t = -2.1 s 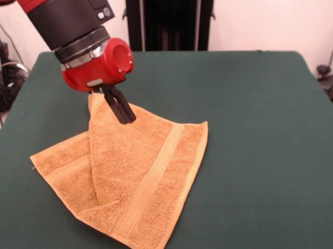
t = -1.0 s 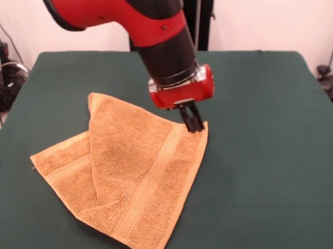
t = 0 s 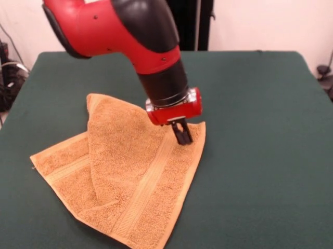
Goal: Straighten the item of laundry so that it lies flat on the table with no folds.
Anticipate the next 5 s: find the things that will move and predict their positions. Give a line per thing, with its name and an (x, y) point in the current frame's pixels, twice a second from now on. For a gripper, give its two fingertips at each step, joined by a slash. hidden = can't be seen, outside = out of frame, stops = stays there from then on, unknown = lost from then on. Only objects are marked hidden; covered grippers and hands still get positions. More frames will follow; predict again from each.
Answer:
gripper: (189, 143)/(189, 143) (191, 135)/(191, 135) (220, 117)/(220, 117) (245, 104)/(245, 104) (211, 95)/(211, 95) (166, 97)/(166, 97) (140, 129)/(140, 129) (138, 138)/(138, 138) (140, 139)/(140, 139) (140, 140)/(140, 140) (142, 141)/(142, 141)

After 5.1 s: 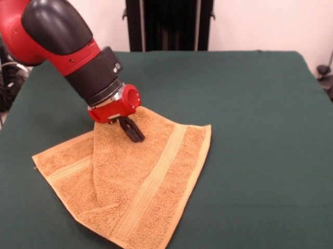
orange towel: (130, 171) (131, 171) (140, 176) (151, 181) (160, 182) (162, 182) stops
gripper: (142, 141)/(142, 141) (147, 143)/(147, 143) (171, 154)/(171, 154) (198, 166)/(198, 166) (208, 172)/(208, 172) (212, 173)/(212, 173) (236, 134)/(236, 134) (250, 63)/(250, 63) (212, 58)/(212, 58) (151, 78)/(151, 78) (89, 88)/(89, 88)

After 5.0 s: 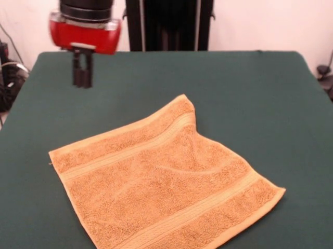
gripper: (89, 88)/(89, 88) (35, 97)/(35, 97) (48, 118)/(48, 118) (81, 136)/(81, 136) (93, 141)/(93, 141) (90, 147)/(90, 147) (96, 157)/(96, 157) (97, 164)/(97, 164) (95, 165)/(95, 165) (91, 162)/(91, 162) (82, 159)/(82, 159)

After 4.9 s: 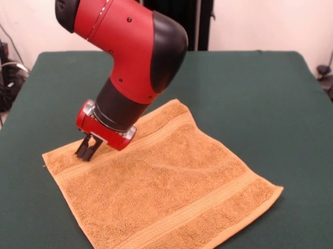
gripper: (83, 159)/(83, 159) (77, 160)/(77, 160) (60, 157)/(60, 157) (45, 151)/(45, 151) (45, 131)/(45, 131) (53, 123)/(53, 123) (78, 129)/(78, 129) (94, 133)/(94, 133) (101, 140)/(101, 140) (107, 148)/(107, 148) (110, 154)/(110, 154)

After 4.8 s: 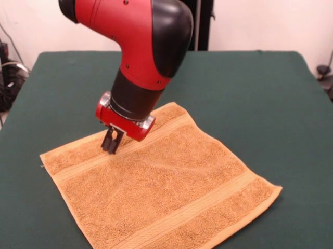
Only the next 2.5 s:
gripper: (109, 153)/(109, 153) (109, 155)/(109, 155) (103, 153)/(103, 153) (77, 142)/(77, 142) (53, 133)/(53, 133) (26, 120)/(26, 120)

